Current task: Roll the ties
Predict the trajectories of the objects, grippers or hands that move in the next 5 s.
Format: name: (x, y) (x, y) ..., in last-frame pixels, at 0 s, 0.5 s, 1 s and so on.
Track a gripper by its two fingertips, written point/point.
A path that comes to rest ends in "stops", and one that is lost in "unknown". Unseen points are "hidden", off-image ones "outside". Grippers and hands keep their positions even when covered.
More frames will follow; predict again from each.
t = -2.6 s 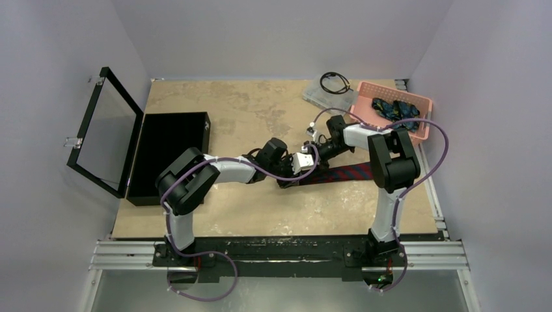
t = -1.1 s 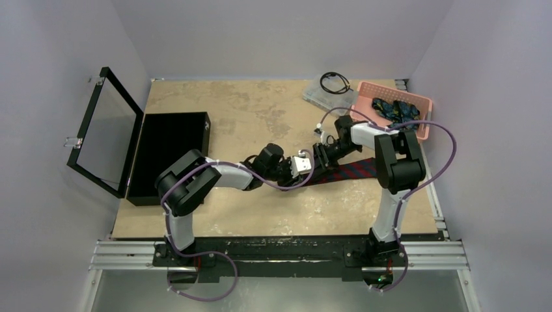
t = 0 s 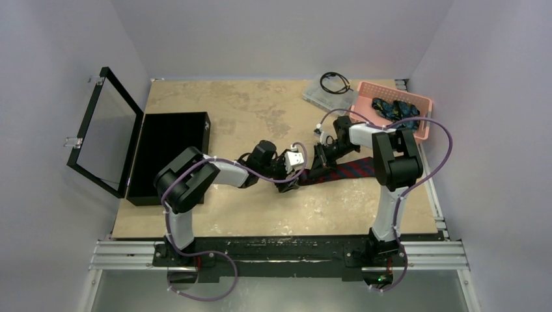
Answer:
red and navy striped tie: (339, 171) (337, 170) (336, 168) (336, 169) (335, 171) (333, 174) (331, 176) (330, 177) (331, 177) (331, 178) (328, 181)
robot's right gripper: (310, 178)/(310, 178) (307, 180)/(307, 180) (306, 180)/(306, 180) (306, 180)/(306, 180) (303, 182)/(303, 182) (303, 173)/(308, 175) (297, 171)/(303, 173) (297, 176)/(297, 176) (305, 179)/(305, 179) (306, 179)/(306, 179) (323, 167)/(328, 167)

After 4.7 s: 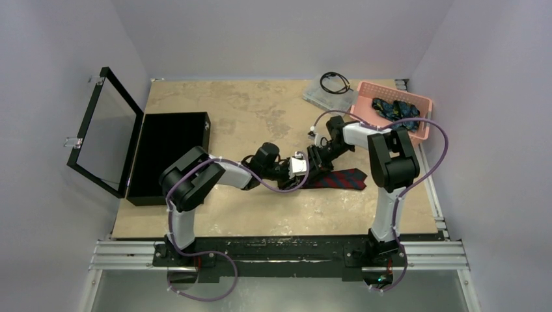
robot's right gripper: (305, 180)/(308, 180) (350, 167)/(356, 166) (356, 192)/(365, 189) (357, 184)/(357, 184) (360, 178)/(361, 177) (357, 195)/(363, 193) (359, 190)/(360, 189) (359, 174)/(359, 174) (354, 176)/(358, 175) (357, 189)/(359, 188) (360, 176)/(360, 176)

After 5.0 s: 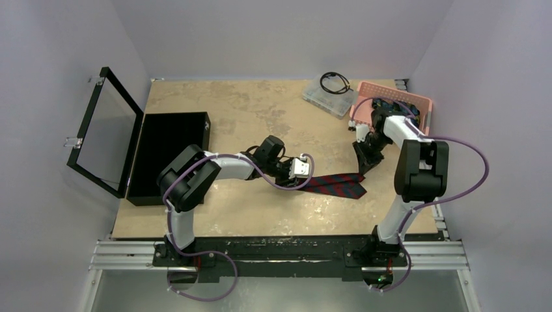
robot's right gripper: (360, 174)/(361, 174) (358, 177)/(365, 175) (354, 178)/(358, 177) (358, 177)/(358, 177) (359, 189)/(359, 189) (360, 181)/(360, 181) (357, 171)/(364, 169) (340, 142)/(352, 138) (303, 174)/(311, 176) (300, 178)/(306, 180) (301, 178)/(301, 178)

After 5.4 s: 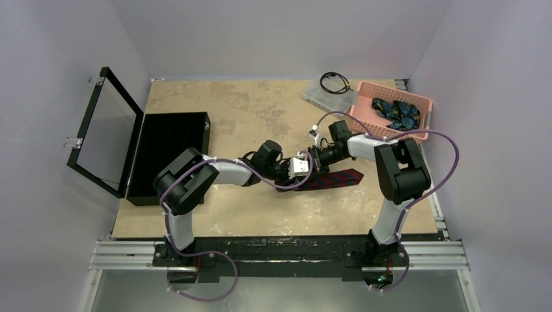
robot's right gripper: (301, 180)/(301, 180) (307, 181)/(307, 181) (305, 182)/(305, 182) (302, 177)/(302, 177) (312, 173)/(312, 173) (311, 180)/(311, 180) (308, 180)/(308, 180) (305, 170)/(311, 171) (296, 172)/(301, 173) (297, 176)/(301, 178) (298, 176)/(298, 176)

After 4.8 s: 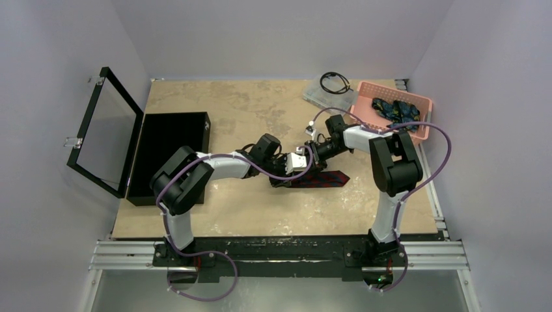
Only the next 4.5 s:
robot's right gripper: (297, 175)/(298, 176) (301, 180)/(301, 180) (307, 182)/(307, 182) (306, 182)/(306, 182) (299, 177)/(299, 177) (298, 176)/(298, 176) (297, 175)/(299, 176) (310, 164)/(317, 165) (298, 171)/(300, 172) (306, 175)/(306, 175)

